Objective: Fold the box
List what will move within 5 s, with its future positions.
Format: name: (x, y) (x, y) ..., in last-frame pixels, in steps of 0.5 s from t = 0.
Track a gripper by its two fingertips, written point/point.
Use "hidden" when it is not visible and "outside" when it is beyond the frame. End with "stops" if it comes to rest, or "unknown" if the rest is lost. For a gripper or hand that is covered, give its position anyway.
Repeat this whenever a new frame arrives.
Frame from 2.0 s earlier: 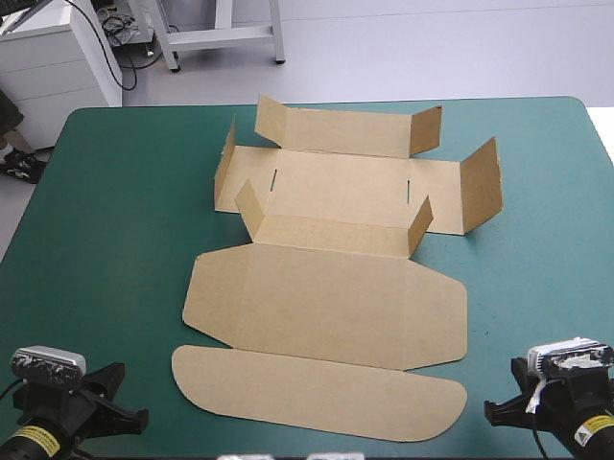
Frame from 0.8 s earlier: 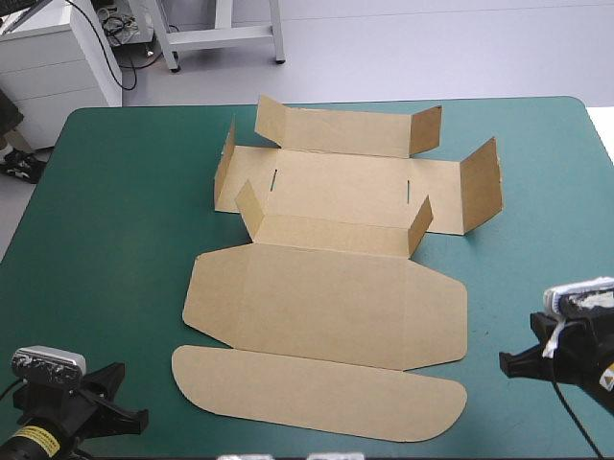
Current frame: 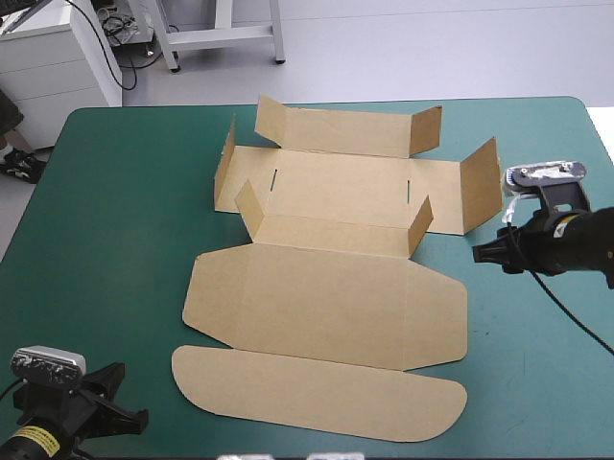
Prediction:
brown cardboard box: (335, 276) (335, 276) (335, 276) (335, 276) (343, 281) (358, 284) (342, 286) (307, 290) (286, 296) (294, 306) (296, 310)
right gripper: (503, 268)/(499, 232) (458, 200)/(445, 192) (418, 206)/(436, 207) (405, 213)/(433, 216) (415, 225)/(428, 225) (416, 219)/(421, 217) (381, 209)/(384, 206) (329, 204)/(331, 200) (298, 208)/(299, 203) (298, 211)/(299, 204) (316, 194)/(319, 173)

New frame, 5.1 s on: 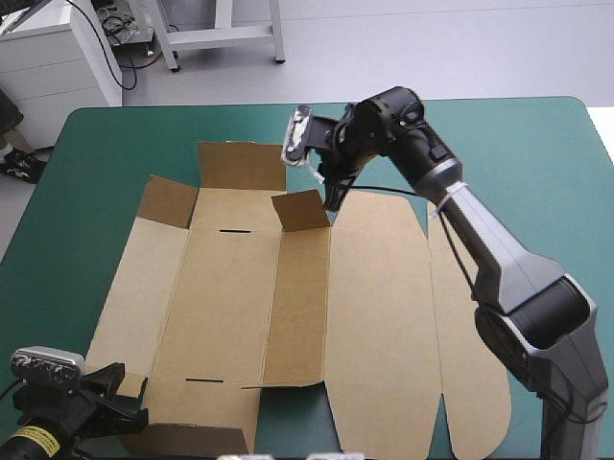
left gripper: (115, 364)/(124, 367) (115, 364)/(124, 367) (114, 358)/(123, 361) (121, 338)/(127, 342) (140, 312)/(144, 318) (133, 299)/(148, 307) (125, 269)/(134, 275) (113, 253)/(120, 261) (101, 237)/(106, 247) (62, 237)/(66, 248) (72, 256)/(76, 266)
right gripper: (324, 186)/(327, 159) (449, 164)/(454, 137) (524, 208)/(521, 187) (532, 219)/(533, 198) (531, 215)/(531, 194) (531, 215)/(531, 194) (531, 215)/(531, 194) (531, 215)/(531, 194) (531, 215)/(531, 194) (528, 215)/(528, 193) (525, 215)/(525, 192)

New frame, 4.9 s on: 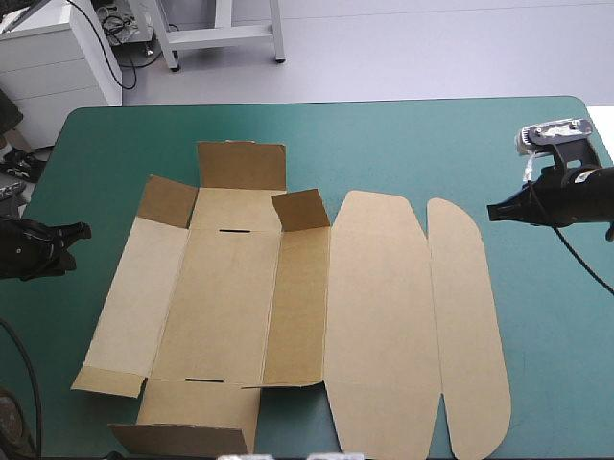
brown cardboard box: (296, 310) (296, 310) (296, 310) (297, 310) (299, 310) (304, 310) (301, 307) (303, 289) (328, 290) (345, 300) (354, 306)
left gripper: (71, 257)/(74, 266) (77, 255)/(83, 266) (105, 300)/(117, 300) (137, 319)/(150, 319) (149, 321)/(155, 321) (147, 325)/(153, 325) (143, 313)/(148, 314) (151, 240)/(156, 243) (206, 200)/(210, 203) (266, 188)/(268, 194) (306, 186)/(307, 193)

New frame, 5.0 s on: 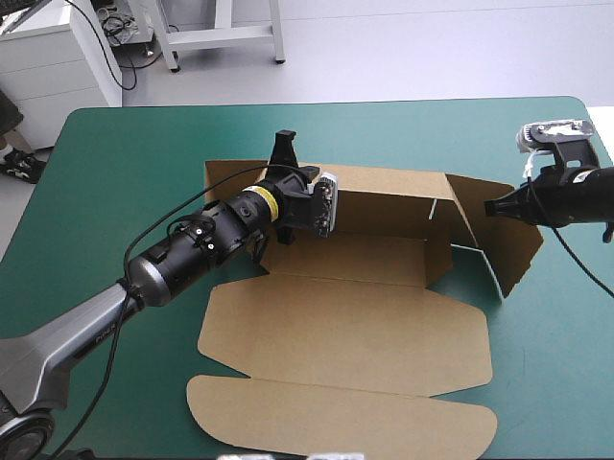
brown cardboard box: (354, 306) (355, 305) (361, 297) (374, 299) stops
left gripper: (306, 186)/(307, 193) (306, 182)/(307, 189) (311, 175)/(312, 182) (319, 188)/(320, 195) (319, 188)/(320, 195) (319, 188)/(320, 195) (319, 188)/(320, 195) (319, 188)/(320, 195) (319, 188)/(320, 195) (316, 187)/(317, 193) (314, 186)/(315, 193)
right gripper: (524, 214)/(524, 190) (534, 195)/(534, 164) (536, 192)/(536, 159) (537, 185)/(537, 152) (539, 155)/(541, 115) (523, 137)/(528, 97) (498, 120)/(510, 92) (471, 126)/(499, 126) (460, 147)/(491, 152) (461, 155)/(491, 160) (465, 168)/(494, 175)

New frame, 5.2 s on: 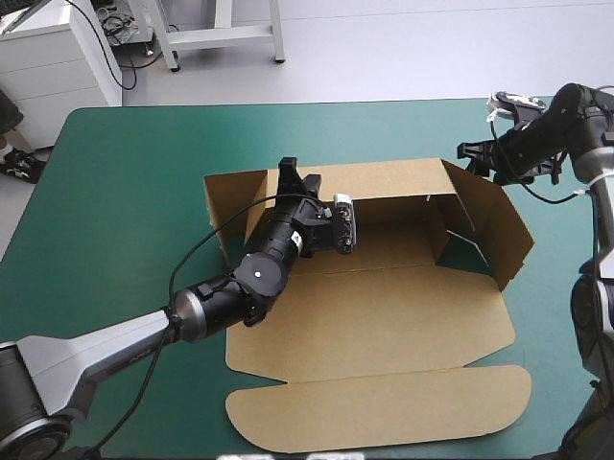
right gripper: (466, 176)/(495, 184) (471, 177)/(501, 186) (473, 177)/(503, 185) (470, 185)/(496, 195) (465, 213)/(488, 222) (453, 232)/(473, 236) (442, 243)/(447, 250) (430, 231)/(435, 239) (428, 214)/(439, 227) (423, 202)/(441, 214) (418, 202)/(435, 209)

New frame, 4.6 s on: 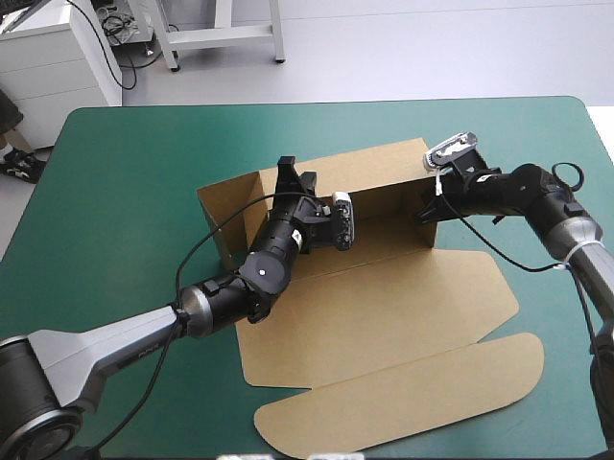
brown cardboard box: (366, 295) (364, 294) (363, 293) (364, 293) (365, 297) (369, 313) (366, 316) (360, 310) (361, 300) stops
left gripper: (310, 182)/(311, 190) (318, 180)/(319, 206) (332, 183)/(333, 224) (358, 195)/(360, 245) (316, 178)/(339, 229) (156, 135)/(207, 168) (95, 172)/(113, 200) (81, 193)/(84, 222) (87, 196)/(91, 226) stops
right gripper: (421, 199)/(441, 211) (417, 202)/(432, 208) (414, 205)/(425, 205) (414, 205)/(425, 205) (415, 208)/(426, 207) (423, 215)/(433, 215) (432, 210)/(442, 211) (415, 200)/(426, 200) (404, 174)/(422, 172) (425, 128)/(441, 133) (409, 169)/(432, 168)

